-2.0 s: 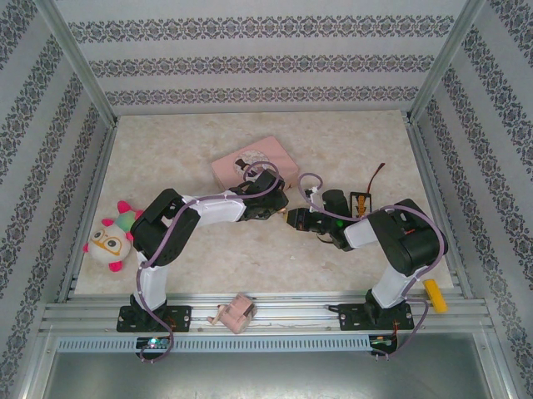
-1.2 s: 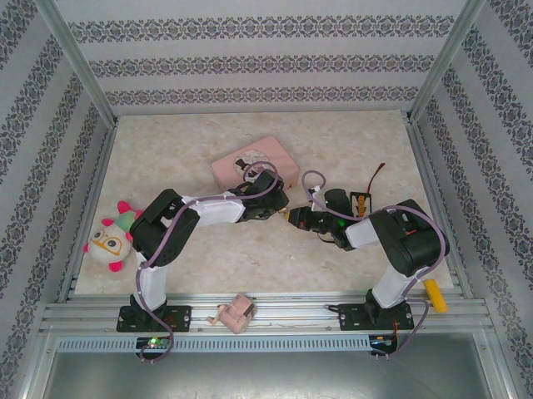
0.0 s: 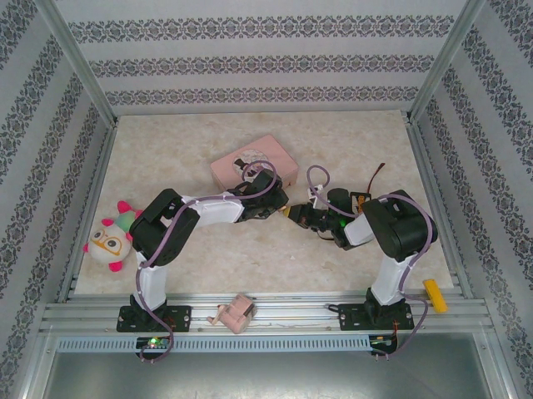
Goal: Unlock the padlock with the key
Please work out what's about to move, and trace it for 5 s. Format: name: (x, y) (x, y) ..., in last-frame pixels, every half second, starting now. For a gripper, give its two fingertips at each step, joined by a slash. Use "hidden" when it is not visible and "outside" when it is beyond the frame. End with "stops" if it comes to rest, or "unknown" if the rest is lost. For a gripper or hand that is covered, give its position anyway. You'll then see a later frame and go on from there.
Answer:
robot's left gripper: (278, 204)/(283, 200) (277, 202)/(282, 198) (276, 203)/(281, 200) (276, 203)/(281, 200) (276, 203)/(281, 200) (276, 203)/(281, 200) (274, 203)/(280, 199) (268, 208)/(278, 200) (262, 201)/(269, 195) (262, 201)/(267, 197) (265, 198)/(272, 191)

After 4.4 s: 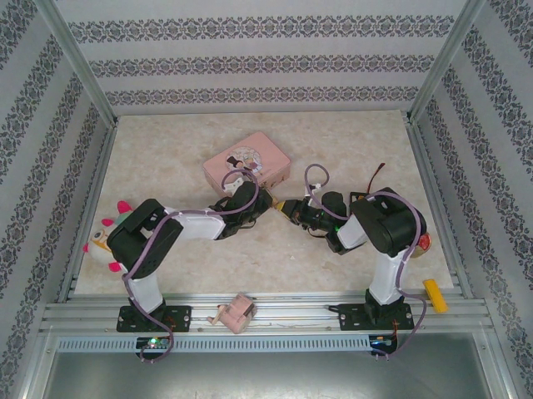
robot's left gripper: (261, 202)/(267, 197) (264, 199)/(270, 193) (268, 197)/(275, 190) (271, 197)/(275, 192) (272, 195)/(274, 193) (271, 197)/(272, 195) (268, 201)/(270, 199) stops
robot's right gripper: (279, 206)/(279, 206) (278, 205)/(279, 205) (278, 202)/(278, 202) (278, 202)/(278, 202) (278, 201)/(279, 203) (282, 201)/(285, 204) (281, 210)/(289, 208) (277, 223)/(287, 216) (272, 217)/(282, 209) (271, 210)/(279, 204) (272, 207)/(273, 206)

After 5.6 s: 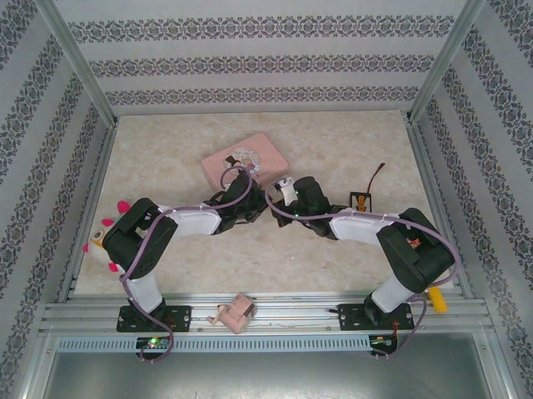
robot's left gripper: (268, 202)/(270, 200) (269, 204)/(273, 198) (264, 203)/(272, 194) (268, 199)/(270, 197) (266, 202)/(268, 201) (266, 204)/(269, 201) (263, 207)/(270, 200) (237, 191)/(260, 177) (206, 191)/(234, 180) (198, 194)/(226, 184) (198, 197)/(225, 186)
robot's right gripper: (272, 206)/(272, 206) (274, 205)/(274, 205) (274, 205)/(274, 205) (274, 205)/(274, 205) (282, 201)/(286, 202) (276, 199)/(283, 201) (274, 201)/(280, 204) (272, 196)/(279, 197) (270, 199)/(277, 200) stops

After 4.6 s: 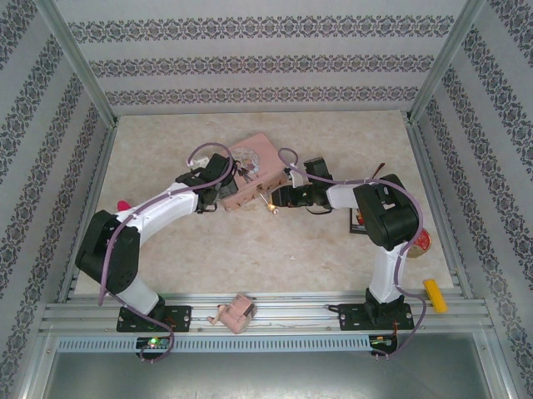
small key: (275, 211) (272, 212) (269, 212) (267, 213) stops
robot's left gripper: (198, 195)/(226, 184) (198, 197)/(225, 186) (199, 199)/(225, 186) (198, 199)/(225, 186) (197, 201)/(223, 187) (200, 200)/(226, 186) (203, 195)/(230, 183) (206, 196)/(232, 184) (208, 198)/(233, 185) (214, 200)/(238, 185) (218, 201)/(242, 186)

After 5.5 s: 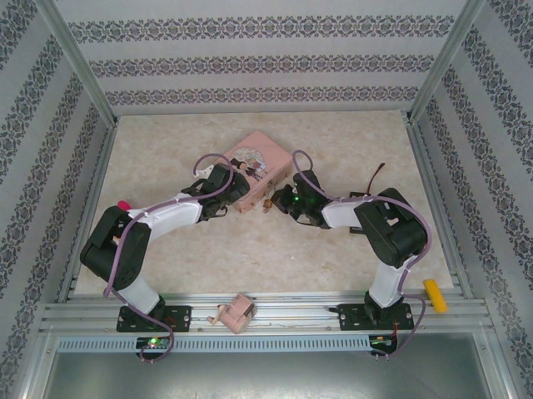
brass padlock: (269, 199) (270, 197) (271, 194) (273, 191) (274, 189) (275, 189) (276, 188) (275, 187) (274, 185) stops
small key: (266, 210) (266, 207) (266, 203) (267, 201) (268, 198) (269, 197) (269, 196) (268, 195) (267, 194) stops
robot's right gripper: (273, 199)/(273, 199) (274, 196)/(274, 196) (276, 192)/(276, 192) (276, 192)/(276, 192) (280, 188)/(280, 188) (280, 188)/(280, 188) (280, 188)/(280, 188) (279, 187)/(279, 187) (278, 185)/(278, 185) stops

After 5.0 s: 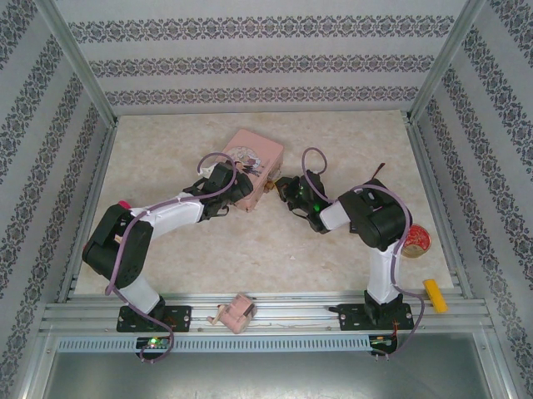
brass padlock: (272, 182) (272, 179) (272, 176) (277, 179) (285, 190) (292, 203) (299, 213) (305, 216) stops
small key: (266, 190) (267, 186) (268, 182) (273, 186) (281, 198) (291, 213) (301, 224) (314, 224) stops
robot's right gripper: (276, 182)/(276, 182) (275, 180)/(275, 180) (277, 173)/(277, 173) (282, 178)/(282, 178) (287, 190)/(287, 191) (287, 208)/(287, 208) (302, 213)/(303, 214) (307, 193)/(318, 197) (284, 136)/(299, 137) (264, 130)/(282, 130) (257, 140)/(269, 139)

